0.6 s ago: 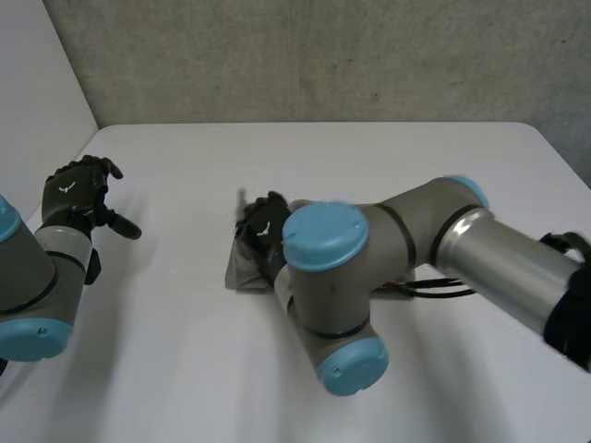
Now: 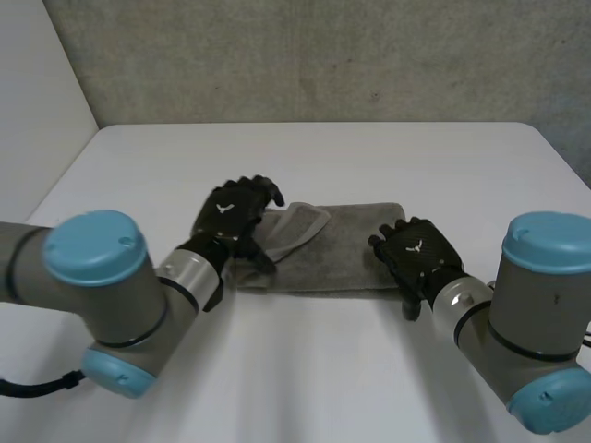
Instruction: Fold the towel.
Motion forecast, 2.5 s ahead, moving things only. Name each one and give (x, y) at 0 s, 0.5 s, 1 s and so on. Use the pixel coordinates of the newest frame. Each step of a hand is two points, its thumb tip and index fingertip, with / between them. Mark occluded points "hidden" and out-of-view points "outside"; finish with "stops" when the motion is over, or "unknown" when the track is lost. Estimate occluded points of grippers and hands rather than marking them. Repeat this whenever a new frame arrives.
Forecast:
grey towel: (320, 248) (316, 248) (312, 247) (316, 249) (358, 276) (334, 277)
left robot hand: (273, 270)/(282, 204) (249, 268)/(247, 206) (225, 265)/(212, 208) (217, 249)/(203, 187) (205, 204)/(187, 135) (234, 209)/(220, 139)
right robot hand: (411, 317)/(371, 242) (403, 301)/(375, 248) (395, 286)/(380, 255) (404, 286)/(390, 259) (404, 240)/(392, 220) (333, 255)/(315, 223)

